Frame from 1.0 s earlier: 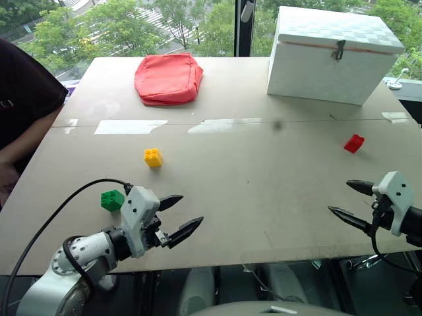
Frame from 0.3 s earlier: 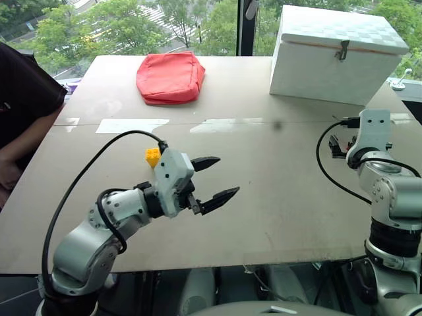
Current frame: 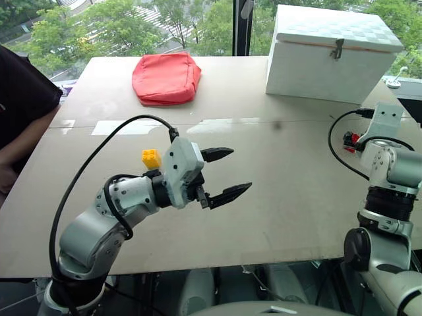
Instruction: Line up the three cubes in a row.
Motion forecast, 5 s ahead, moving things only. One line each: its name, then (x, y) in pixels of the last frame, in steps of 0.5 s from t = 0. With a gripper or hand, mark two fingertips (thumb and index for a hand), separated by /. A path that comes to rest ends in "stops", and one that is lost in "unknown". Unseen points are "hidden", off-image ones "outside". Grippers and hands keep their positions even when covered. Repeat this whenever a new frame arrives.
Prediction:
red cube: (354, 144) hidden (350, 143) (323, 134) (251, 165) (262, 167) (266, 167) stops
green cube: hidden (110, 201) (110, 201) (110, 201) (110, 201) (110, 201) (110, 201) hidden (109, 200) (108, 199) (194, 171)
left gripper: (234, 150)/(252, 183) (238, 153)/(256, 187) (237, 153)/(255, 186) (228, 158)/(248, 189) (194, 179)/(215, 205) (193, 180)/(214, 209) (195, 179)/(216, 208) (134, 156)/(166, 164) (107, 174)/(135, 174) (98, 197)/(119, 194) (198, 166)/(206, 177)
right gripper: (347, 133)/(375, 140) (340, 137)/(371, 144) (344, 138)/(360, 145) (317, 134)/(330, 133) (247, 157)/(248, 173) (259, 159)/(260, 174) (257, 154)/(260, 180) (255, 132)/(255, 166) (256, 144)/(257, 185) (257, 150)/(258, 195) (277, 152)/(270, 193)
human hand: (11, 188)/(2, 193) (10, 189)/(1, 194) (9, 190)/(1, 194) (8, 191)/(1, 195) (10, 189)/(1, 194) (9, 190)/(1, 194) (9, 190)/(1, 194) (13, 184)/(4, 190) (12, 186)/(3, 191) (11, 188)/(3, 192) (20, 180)/(13, 186)

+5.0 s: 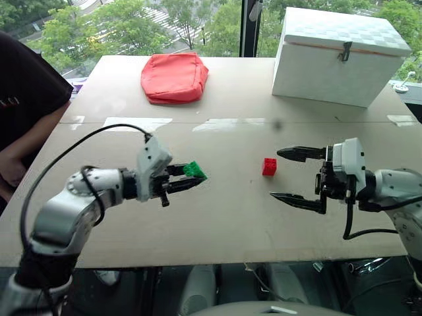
green cube: (194, 171) (225, 162) (228, 167) (235, 168) stops
yellow cube: hidden hidden hidden hidden hidden (160, 155) (171, 151) (190, 155) (203, 162) stops
left gripper: (198, 166)/(206, 177) (226, 156)/(231, 169) (231, 161)/(233, 174) (238, 156)/(239, 174) (196, 143)/(203, 163) (184, 136)/(195, 150) (181, 138)/(191, 149) (191, 145)/(199, 157) (207, 154)/(209, 167) (209, 155)/(211, 169) (210, 155)/(212, 169)
right gripper: (277, 152)/(270, 193) (307, 167)/(292, 202) (316, 172)/(300, 205) (315, 172)/(298, 205) (302, 176)/(288, 211) (295, 174)/(282, 211) (289, 173)/(278, 209) (286, 171)/(275, 208) (289, 175)/(276, 213) (292, 176)/(277, 214) (295, 175)/(280, 212)

